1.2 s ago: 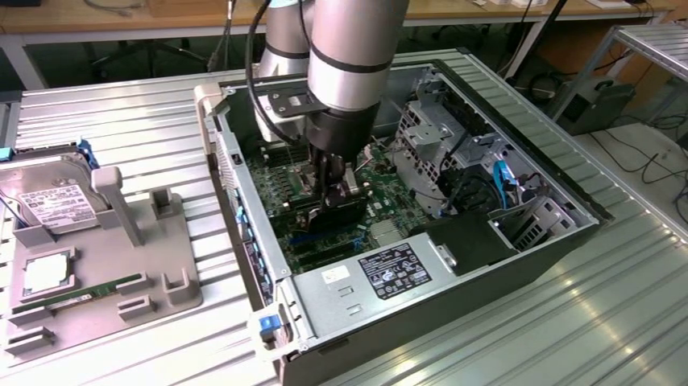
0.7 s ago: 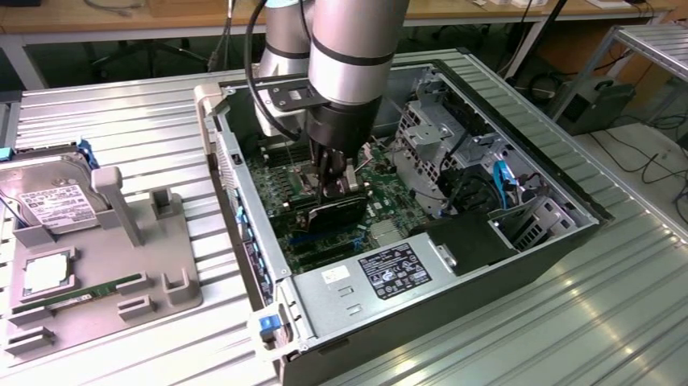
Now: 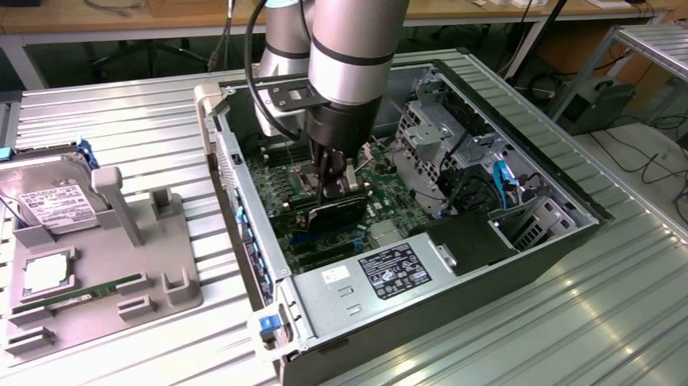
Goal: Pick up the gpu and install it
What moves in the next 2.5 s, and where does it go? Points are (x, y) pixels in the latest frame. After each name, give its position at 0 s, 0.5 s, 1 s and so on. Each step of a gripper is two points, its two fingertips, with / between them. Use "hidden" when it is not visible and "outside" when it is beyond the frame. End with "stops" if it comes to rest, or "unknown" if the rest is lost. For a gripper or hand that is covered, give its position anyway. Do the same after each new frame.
gripper: (326, 199)/(326, 200) (325, 200)/(326, 200) (322, 203)/(322, 203) (319, 206)/(319, 207) (318, 211)/(318, 211) (320, 202)/(320, 202)

